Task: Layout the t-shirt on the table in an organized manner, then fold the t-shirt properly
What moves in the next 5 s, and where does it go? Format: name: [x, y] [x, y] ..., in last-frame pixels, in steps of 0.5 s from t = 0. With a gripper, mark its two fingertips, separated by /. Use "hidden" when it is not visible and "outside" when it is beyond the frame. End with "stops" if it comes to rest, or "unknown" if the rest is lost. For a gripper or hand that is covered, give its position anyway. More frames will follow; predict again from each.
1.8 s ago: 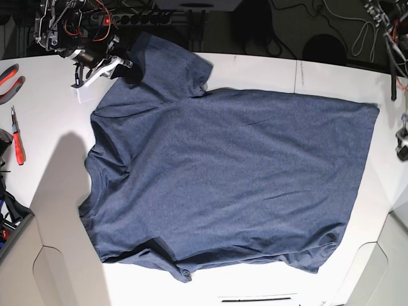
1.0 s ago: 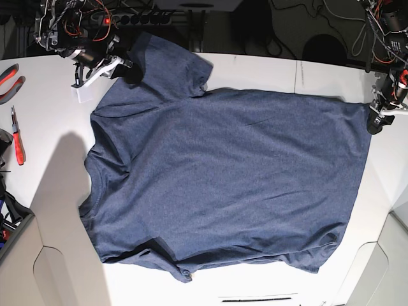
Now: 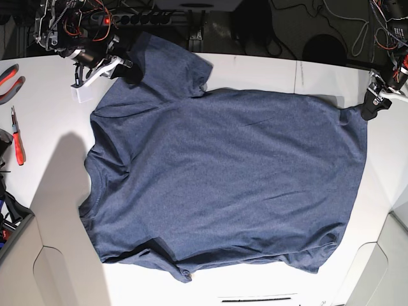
blue t-shirt: [221, 169] [221, 168] [221, 168] [219, 163] [219, 155] [220, 160] [220, 177] [220, 179] [220, 182] stops
robot's left gripper: [362, 100]/[356, 106] [351, 102]/[341, 107] [354, 105]/[353, 106] [368, 95]/[367, 96] [382, 100]/[382, 101] [387, 115]/[386, 115] [369, 136]/[368, 136] [371, 144]/[371, 145] [374, 146]/[373, 146] [377, 148]/[376, 148] [378, 149]/[377, 150]
robot's right gripper: [135, 79]/[135, 79] [135, 79]/[135, 79] [135, 79]/[135, 79] [129, 91]/[129, 91] [131, 61]/[131, 61] [131, 89]/[131, 89] [126, 144]/[126, 144] [149, 169]/[148, 169] [159, 177]/[159, 177] [153, 193]/[152, 193] [152, 191]/[152, 191]

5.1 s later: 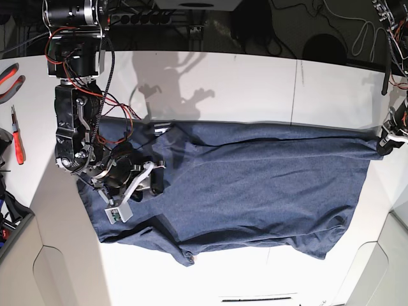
blue t-shirt: [220, 184] [220, 184] [220, 184] [220, 184] [221, 183] [221, 167] [220, 143] [219, 135] stops
robot's left gripper: [378, 149]/[377, 150] [381, 149]/[376, 153] [380, 151]/[375, 154] [373, 163]/[372, 163] [355, 151]/[354, 151] [352, 128]/[351, 128] [362, 98]/[361, 98] [362, 102]/[362, 102] [376, 130]/[371, 130] [376, 133]/[371, 133] [377, 134]/[371, 134]
robot's right gripper: [158, 190]/[146, 193] [151, 219]/[136, 222] [104, 206]/[104, 206] [123, 177]/[123, 177] [107, 155]/[107, 155] [97, 117]/[97, 117] [94, 90]/[94, 90] [89, 102]/[89, 102] [88, 169]/[73, 175] [81, 193]/[65, 198] [92, 184]/[88, 185]

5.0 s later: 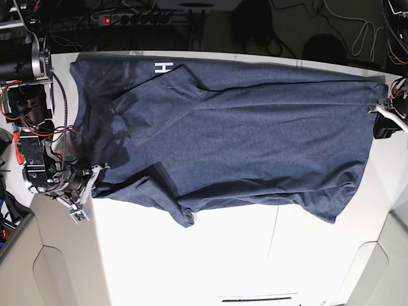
blue t-shirt: [219, 135] [219, 136] [219, 136] [220, 138] [221, 139] [223, 134] [226, 123] [228, 114] stops
robot's left gripper: [377, 134]/[371, 134] [376, 205]/[363, 206] [357, 203]/[344, 203] [345, 191]/[332, 192] [346, 205]/[345, 205] [361, 189]/[361, 189] [366, 158]/[365, 158] [379, 148]/[378, 148] [377, 139]/[376, 139] [380, 140]/[376, 145] [380, 140]/[376, 144]
robot's right gripper: [92, 184]/[88, 185] [91, 185]/[90, 185] [92, 183]/[91, 183] [93, 178]/[92, 178] [92, 180]/[91, 180] [81, 198]/[80, 198] [82, 161]/[82, 161] [74, 144]/[74, 144] [80, 124]/[80, 124] [100, 155]/[88, 158] [175, 130]/[160, 135]

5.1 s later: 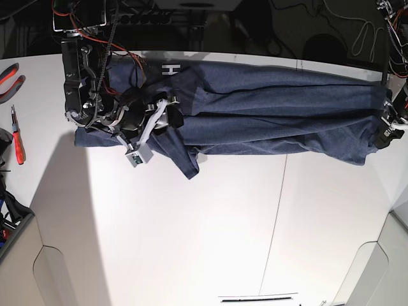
robot's left gripper: [380, 140]/[376, 144] [380, 140]/[376, 144] [380, 140]/[376, 144] [380, 141]/[376, 145] [380, 141]/[376, 145] [380, 141]/[376, 145] [380, 141]/[376, 145] [394, 144]/[388, 153] [399, 111]/[390, 120] [394, 106]/[382, 116] [392, 108]/[381, 119]
robot's right gripper: [176, 126]/[161, 131] [174, 131]/[174, 132] [170, 137]/[154, 143] [160, 129]/[146, 132] [162, 127]/[161, 127] [174, 109]/[174, 109] [192, 91]/[189, 93] [200, 87]/[191, 94] stops

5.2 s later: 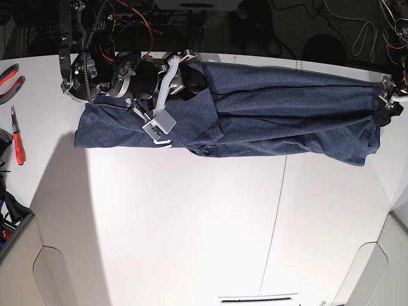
blue t-shirt: [229, 109] [229, 109] [228, 109] [212, 111] [188, 111] [180, 108] [182, 108] stops
robot's left gripper: [386, 111]/[376, 122] [373, 117]/[362, 127] [367, 128]/[366, 129] [325, 145]/[325, 145] [259, 133]/[258, 133] [222, 119]/[221, 118] [226, 127]/[217, 124] [236, 137]/[229, 135] [264, 146]/[256, 144] stops
robot's right gripper: [201, 88]/[191, 94] [201, 88]/[191, 95] [201, 115]/[191, 121] [131, 166]/[120, 168] [48, 166]/[39, 164] [53, 152]/[44, 150] [53, 152]/[44, 150] [52, 151]/[43, 149] [61, 112]/[49, 106] [92, 101]/[81, 96] [111, 102]/[100, 97]

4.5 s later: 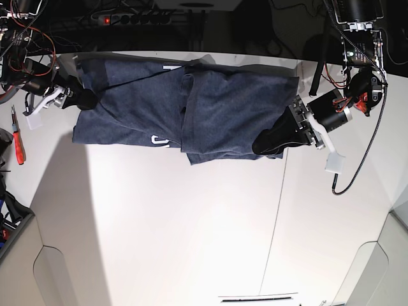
blue t-shirt: [184, 108] [185, 108] [188, 111] [204, 119] [231, 119] [239, 119] [240, 119] [240, 119] [242, 118] [245, 117] [245, 117]
robot's left gripper: [264, 145]/[256, 143] [264, 145]/[256, 143] [313, 150]/[312, 150] [290, 104]/[290, 104] [282, 102]/[281, 102] [281, 104]/[280, 104] [281, 104]/[280, 104] [280, 106]/[279, 106] [280, 106]/[279, 106] [280, 107]/[279, 107] [343, 145]/[343, 145]
robot's right gripper: [91, 101]/[80, 96] [110, 102]/[99, 96] [105, 111]/[104, 110] [134, 146]/[133, 146] [237, 129]/[235, 129] [272, 118]/[271, 120] [305, 106]/[294, 117] [257, 189]/[257, 189] [203, 132]/[203, 132] [285, 108]/[285, 108] [265, 160]/[265, 161]

